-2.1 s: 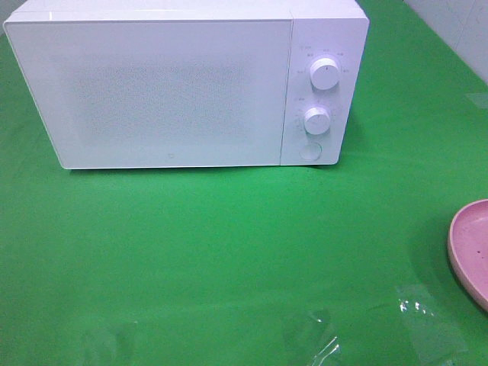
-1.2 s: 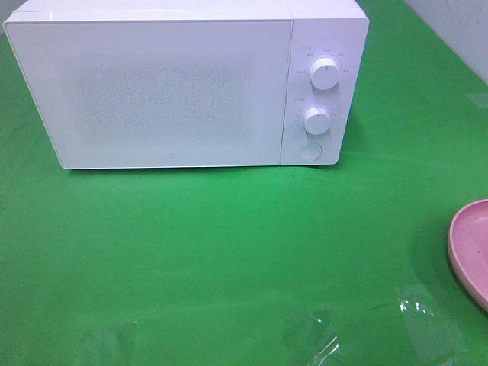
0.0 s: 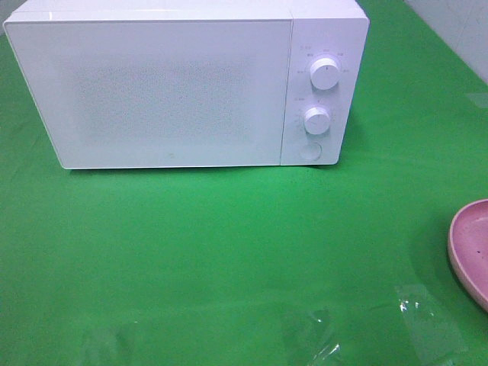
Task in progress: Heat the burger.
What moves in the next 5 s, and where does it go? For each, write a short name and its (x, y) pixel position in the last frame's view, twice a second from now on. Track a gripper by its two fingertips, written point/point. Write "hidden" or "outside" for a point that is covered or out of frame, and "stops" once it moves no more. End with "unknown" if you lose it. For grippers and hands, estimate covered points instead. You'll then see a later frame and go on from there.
black robot gripper: outside (451, 105)/(456, 97) (397, 109)/(403, 102) (336, 140)/(342, 135) (305, 169)/(311, 166) (317, 164)/(321, 166) (331, 158)/(333, 165) (333, 167)/(334, 175) (330, 171)/(331, 179) (313, 164)/(314, 171) (312, 155)/(313, 163)

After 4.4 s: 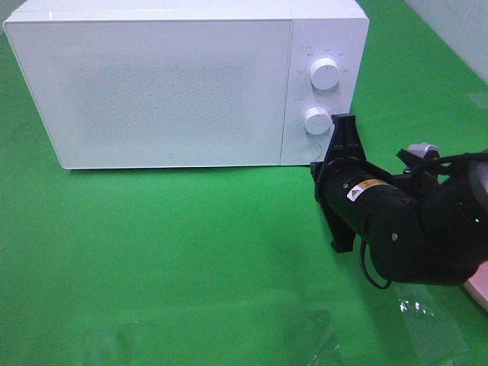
white microwave door: (156, 95) (156, 95) (156, 95) (156, 95) (156, 95) (155, 106) (117, 145) (91, 164) stops
black robot gripper: (313, 165)/(314, 173) (313, 157)/(313, 164) (312, 149)/(312, 156) (310, 149)/(310, 155) (310, 148)/(310, 154) (307, 148)/(307, 154) (306, 148)/(306, 154) (306, 146)/(306, 153) (298, 145)/(298, 151) stops

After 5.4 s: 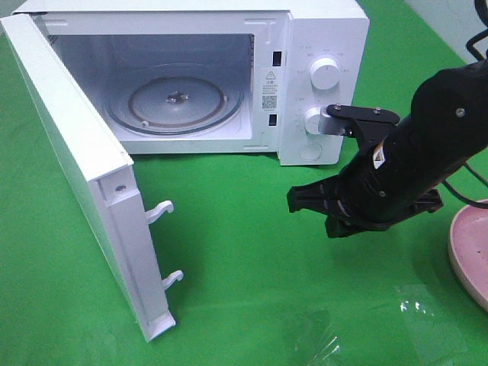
black robot gripper: (335, 206)/(342, 208) (410, 217)/(417, 220) (447, 218)/(452, 228) (483, 220)/(486, 236) (470, 224)/(465, 249) (472, 248)/(456, 277) (472, 266)/(448, 298) (472, 271)/(445, 299) (477, 272)/(457, 294) (481, 273)/(469, 288) (483, 265)/(474, 281)

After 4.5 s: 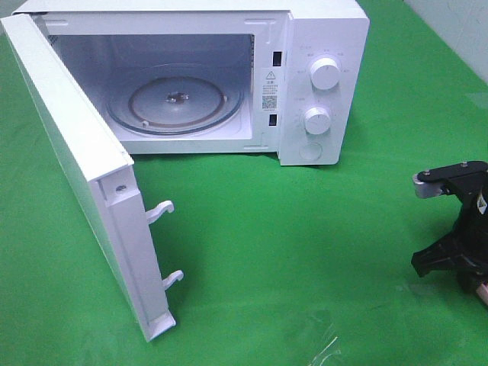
pink plate: (484, 258) hidden hidden hidden hidden (481, 225) (463, 226) (438, 222) (394, 212) (344, 199) (307, 197)
burger: hidden hidden hidden hidden hidden hidden (464, 197) (444, 193) (388, 178) (326, 164) (286, 161)
black robot gripper: (481, 273)/(469, 288) (483, 265)/(474, 281) (485, 256)/(479, 274) (486, 248)/(484, 267) (482, 252)/(479, 271) (475, 255)/(472, 274) (457, 255)/(455, 274) (440, 250)/(438, 269) (410, 237)/(409, 256) (376, 223)/(374, 242) (348, 216)/(347, 234)

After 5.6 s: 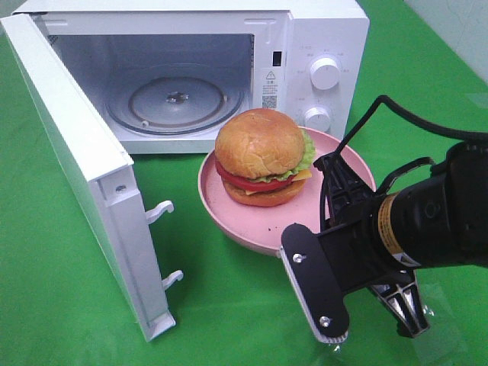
pink plate: (287, 192) (277, 198) (265, 190) (255, 174) (235, 155) (215, 147) (194, 141) (183, 129) (179, 115) (172, 106) (170, 102)
burger: (262, 157) (249, 170) (238, 164) (230, 148) (212, 130) (197, 122) (177, 115) (167, 102) (164, 86) (158, 77) (155, 75)
black robot gripper: (338, 209)/(335, 226) (341, 213)/(337, 230) (339, 202)/(334, 217) (329, 182)/(325, 197) (300, 160)/(295, 175) (270, 148)/(266, 161) (241, 140)/(237, 152) (223, 128)/(220, 140) (214, 115)/(211, 127) (204, 107)/(201, 118) (199, 103)/(196, 115)

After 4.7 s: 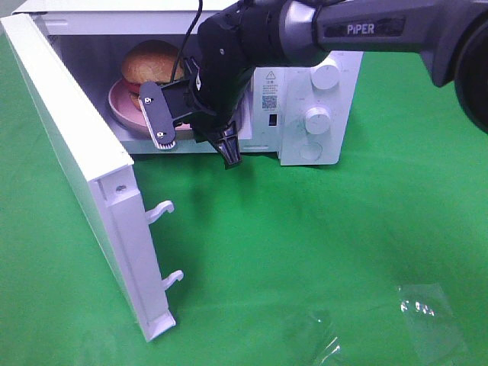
black robot gripper: (199, 104)/(197, 116) (199, 102)/(196, 114) (198, 100)/(196, 112) (197, 98)/(195, 110) (201, 86)/(200, 120) (214, 82)/(219, 141) (247, 85)/(243, 165) (302, 110)/(287, 187) (358, 135)/(331, 209) (431, 155)/(394, 236) (484, 179)/(446, 263)

